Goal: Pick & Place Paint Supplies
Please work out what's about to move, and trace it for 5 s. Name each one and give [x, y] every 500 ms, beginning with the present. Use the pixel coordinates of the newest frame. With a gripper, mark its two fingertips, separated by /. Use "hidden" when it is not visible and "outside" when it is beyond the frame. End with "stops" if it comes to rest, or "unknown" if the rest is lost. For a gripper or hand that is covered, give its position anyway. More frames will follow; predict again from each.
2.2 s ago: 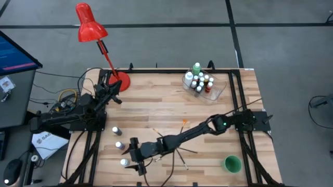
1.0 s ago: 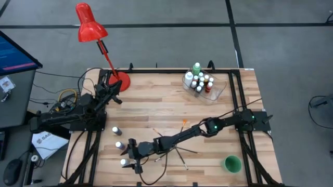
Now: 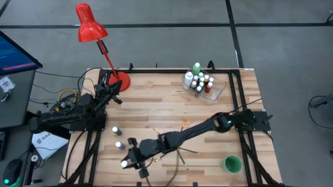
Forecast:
dark paint bottle with white cap: [126, 164] [170, 110] [203, 82] [205, 83] [207, 85] [207, 86] [207, 88] [206, 89] stops
robot's left gripper: [122, 81]/[122, 81] [122, 81]/[122, 81] [121, 81]/[122, 81] [121, 80]/[121, 80] [121, 80]/[121, 80] [119, 79]/[119, 79] [118, 78]/[118, 78] [118, 78]/[118, 78] [125, 82]/[126, 84] [138, 96]/[138, 101] [132, 111]/[134, 116]
robot's right gripper: [123, 167]/[122, 162] [165, 111]/[165, 105] [200, 82]/[203, 78] [202, 84]/[206, 82] [206, 81]/[209, 80] [205, 83]/[209, 82] [202, 85]/[206, 84] [201, 86]/[205, 84] [201, 86]/[205, 84] [202, 84]/[206, 81] [201, 88]/[205, 85]

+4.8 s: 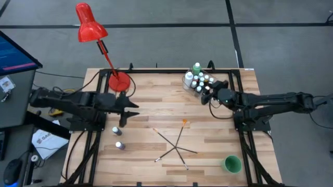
dark blue paint bottle: [117, 131] [117, 131] [117, 131] [117, 131] [118, 130] [123, 127] [135, 123] [147, 119] [155, 117] [159, 118] [160, 118]
robot's left gripper: [139, 107]/[140, 112] [120, 117]/[123, 122] [114, 126]/[116, 131] [114, 127]/[116, 132] [116, 127]/[118, 132] [118, 127]/[120, 130] [128, 123]/[130, 126] [145, 115]/[146, 119] [156, 115]/[157, 119] stops
robot's right gripper: [202, 86]/[206, 83] [201, 89]/[205, 86] [201, 89]/[205, 86] [201, 89]/[205, 86] [201, 89]/[205, 86] [202, 89]/[205, 86] [199, 92]/[203, 89] [187, 100]/[190, 95] [168, 105]/[171, 99] [158, 114]/[160, 106] [155, 116]/[157, 107]

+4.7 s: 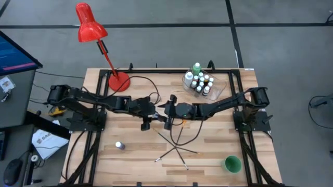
dark blue paint bottle: [160, 118] [160, 118] [160, 118] [160, 117] [160, 116] [156, 115] [152, 114] [163, 114] [167, 115] stops
robot's left gripper: [157, 114]/[157, 118] [157, 114]/[157, 118] [157, 114]/[157, 118] [157, 114]/[157, 118] [157, 113]/[157, 118] [153, 109]/[154, 113] [151, 112]/[152, 116] [151, 109]/[152, 115] [151, 111]/[152, 117] [148, 113]/[147, 120] [147, 113]/[147, 120]
robot's right gripper: [156, 115]/[157, 107] [155, 117]/[157, 109] [155, 118]/[156, 110] [155, 116]/[156, 111] [156, 116]/[156, 112] [166, 117]/[166, 113] [166, 119]/[167, 115] [166, 119]/[167, 114] [171, 116]/[173, 109] [172, 118]/[173, 111] [172, 118]/[173, 112]

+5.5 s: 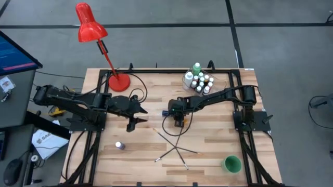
robot's right gripper: [175, 117]/[175, 113] [193, 109]/[193, 105] [219, 94]/[220, 90] [222, 89]/[224, 85] [227, 93]/[229, 89] [229, 93]/[231, 89] [218, 95]/[219, 91] [206, 111]/[206, 106] [205, 116]/[204, 112] [201, 113]/[201, 109] [199, 113]/[199, 109]

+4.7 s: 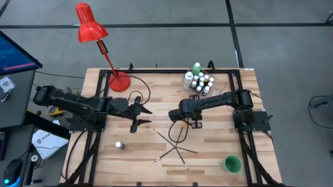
robot's right gripper: [199, 113]/[199, 108] [199, 113]/[199, 109] [195, 114]/[196, 107] [191, 112]/[194, 104] [190, 114]/[192, 106] [191, 112]/[192, 108] [197, 102]/[198, 99] [215, 87]/[218, 84] [211, 92]/[214, 90] [205, 93]/[207, 90] [203, 92]/[206, 88]

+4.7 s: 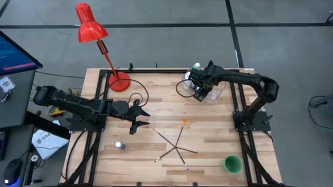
purple paint bottle: [120, 145] [120, 145] [120, 145] [120, 145] [120, 145] [120, 145] [120, 145] [118, 145] [117, 144] [121, 140] [137, 123]
robot's left gripper: [150, 116]/[149, 123] [150, 116]/[149, 123] [147, 114]/[147, 121] [145, 115]/[144, 122] [132, 122]/[128, 128] [123, 145]/[122, 148] [125, 145]/[122, 152] [119, 144]/[116, 150] [119, 141]/[116, 148] [120, 141]/[118, 145] [134, 126]/[134, 129]
robot's right gripper: [203, 92]/[206, 89] [203, 92]/[206, 88] [210, 91]/[213, 87] [214, 91]/[218, 88] [197, 98]/[198, 95] [187, 116]/[188, 112] [184, 121]/[184, 116] [183, 122]/[183, 117] [182, 122]/[183, 117] [182, 122]/[183, 117] [188, 121]/[189, 117]

